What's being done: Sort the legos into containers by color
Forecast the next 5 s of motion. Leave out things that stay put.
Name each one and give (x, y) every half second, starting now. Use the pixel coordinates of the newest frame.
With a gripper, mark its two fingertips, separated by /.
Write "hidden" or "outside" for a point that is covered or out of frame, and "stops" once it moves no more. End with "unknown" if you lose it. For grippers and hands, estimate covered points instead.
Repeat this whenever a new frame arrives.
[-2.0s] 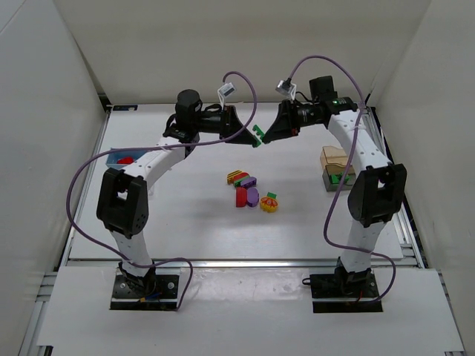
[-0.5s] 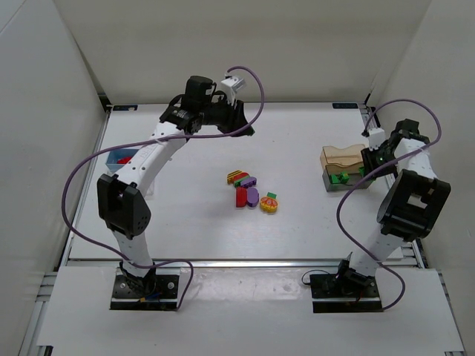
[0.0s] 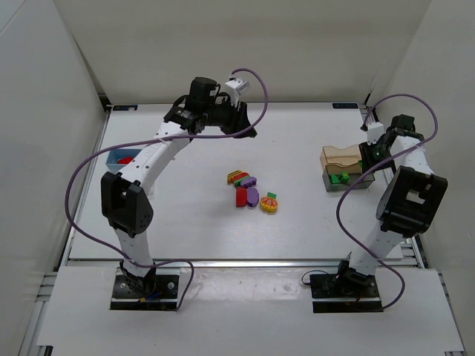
flat green lego brick: (361, 165) (358, 173) (355, 178) (355, 178) (355, 178) (357, 178) (357, 178) (357, 178) hidden hidden (357, 178)
robot's left gripper: (249, 129)/(255, 133) (272, 127)/(277, 131) (317, 161)/(319, 166) (330, 162)/(333, 167) (338, 175)/(341, 180) (335, 163)/(343, 175) (320, 142)/(330, 153) (221, 88)/(237, 93) (200, 125)/(213, 124) (189, 126)/(203, 125) (188, 125)/(200, 121)
robot's right gripper: (364, 172)/(372, 170) (366, 163)/(381, 161) (404, 145)/(429, 149) (399, 156)/(422, 162) (395, 159)/(420, 163) (389, 166)/(414, 170) (380, 161)/(399, 163) (297, 174)/(301, 159) (289, 180)/(282, 165) (274, 190)/(265, 177) (284, 207)/(273, 196)

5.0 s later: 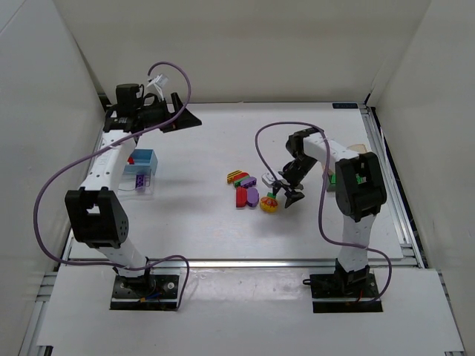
round yellow lego with orange pattern: (269, 205) (269, 205) (269, 205) (268, 205) (267, 206) (265, 200) (250, 168) (243, 149) (240, 147) (238, 146) (237, 150)
robot's left gripper: (188, 125)/(201, 122) (190, 131)/(202, 126) (191, 130)/(202, 125) (190, 130)/(202, 125) (190, 130)/(202, 125) (200, 140)/(212, 136) (216, 144)/(228, 144) (231, 143)/(240, 144) (237, 141)/(243, 142) (239, 145)/(242, 145) (237, 150)/(240, 150)
robot's right gripper: (285, 208)/(274, 197) (286, 208)/(275, 197) (284, 201)/(274, 189) (276, 202)/(265, 190) (274, 208)/(266, 199) (271, 201)/(266, 195) (258, 167)/(255, 159) (250, 151)/(249, 141) (246, 152)/(245, 143) (245, 149)/(244, 140) (287, 146)/(288, 137)

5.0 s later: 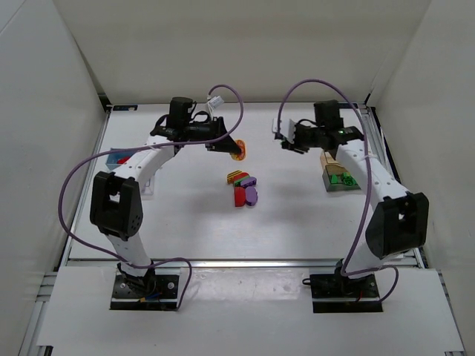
round yellow lego with orange pattern: (237, 150) (234, 147) (231, 146) (226, 144) (215, 140) (169, 133) (151, 129) (159, 126) (226, 129) (287, 133) (302, 132)
robot's left gripper: (238, 150)/(241, 150) (234, 147)/(237, 147) (232, 146)/(235, 146) (226, 145)/(230, 145) (215, 138)/(220, 138) (158, 129)/(166, 128) (145, 130)/(154, 129) (148, 130)/(156, 128) (233, 121)/(239, 123) (289, 141)/(293, 143) (319, 129)/(323, 133)
robot's right gripper: (282, 146)/(283, 137) (330, 161)/(334, 154) (336, 174)/(342, 170) (337, 174)/(343, 170) (334, 171)/(347, 163) (320, 148)/(334, 137) (315, 149)/(329, 139) (315, 150)/(330, 140) (332, 146)/(350, 139) (367, 146)/(390, 146) (351, 154)/(368, 153)

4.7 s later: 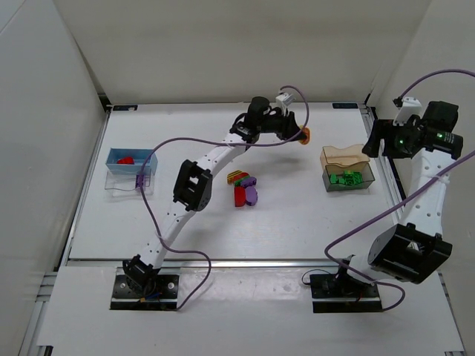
round yellow lego with orange pattern: (304, 135) (301, 130) (298, 125) (296, 124) (293, 125) (291, 125) (290, 127) (323, 133) (340, 146) (342, 152) (345, 157)
robot's left gripper: (303, 134)/(307, 137) (321, 132)/(324, 135) (300, 124)/(300, 125) (298, 125)/(297, 125) (296, 126)/(295, 126) (295, 125)/(294, 125) (292, 130)/(292, 129) (245, 118)/(253, 115) (206, 106)/(221, 110) (202, 116)/(218, 119) (207, 127)/(222, 133)
robot's right gripper: (364, 150)/(385, 150) (351, 147)/(362, 146) (346, 126)/(346, 130) (313, 126)/(312, 128) (297, 129)/(296, 130) (292, 130)/(291, 130) (290, 133)/(290, 132) (322, 135)/(326, 133) (342, 153)/(348, 150) (342, 157)/(348, 153) (337, 153)/(348, 146)

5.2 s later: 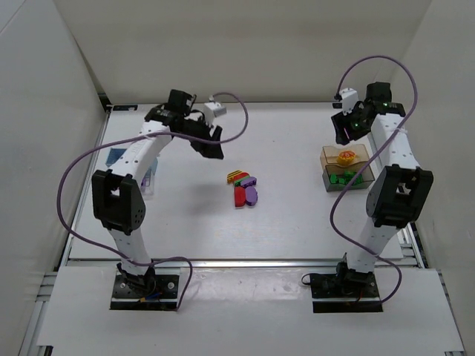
yellow lego with black stripes: (235, 176) (235, 176) (235, 176) (235, 175) (236, 174) (237, 174) (233, 162) (231, 151) (234, 143) (234, 141) (234, 138)
red, green and purple lego stack: (244, 180) (244, 180) (244, 180) (245, 180) (246, 180) (246, 180) (241, 169) (239, 159) (243, 151) (242, 149) (242, 146)
robot's left gripper: (215, 149)/(224, 158) (221, 174)/(226, 185) (228, 172)/(233, 184) (228, 170)/(232, 182) (229, 171)/(233, 182) (231, 172)/(234, 180) (230, 171)/(232, 175) (222, 152)/(225, 155) (225, 148)/(229, 151) (225, 146)/(229, 150) (227, 141)/(230, 144)
robot's right gripper: (337, 142)/(349, 135) (334, 141)/(347, 134) (336, 141)/(349, 134) (336, 145)/(350, 138) (338, 145)/(351, 139) (338, 147)/(351, 140) (327, 148)/(339, 143) (288, 143)/(295, 142) (264, 137)/(266, 142) (254, 141)/(257, 147) (251, 145)/(254, 150)

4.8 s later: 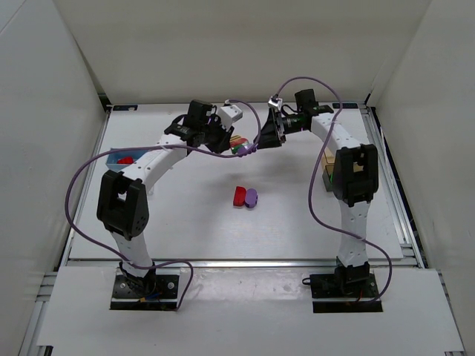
yellow lego with black stripes: (234, 139) (235, 136) (231, 133) (225, 130) (225, 130) (256, 135) (293, 149) (328, 137) (330, 135) (331, 144) (336, 158)
red, green and purple lego stack: (242, 148) (243, 144) (245, 146) (248, 150) (262, 148) (310, 132) (352, 140) (363, 145) (363, 149) stops
robot's left gripper: (226, 144)/(229, 147) (227, 140)/(231, 144) (226, 138)/(230, 142) (216, 124)/(220, 126) (211, 137)/(215, 139) (253, 137)/(256, 139) (287, 155)/(290, 156) (326, 139)/(327, 142) (323, 141)/(325, 143) (329, 136)/(336, 143) (333, 137)/(343, 149)
robot's right gripper: (253, 142)/(256, 147) (247, 146)/(249, 149) (246, 146)/(248, 149) (248, 158)/(249, 160) (263, 152)/(264, 153) (317, 137)/(321, 137) (354, 148)/(361, 149) (364, 153)/(371, 154) (363, 157)/(371, 158) stops

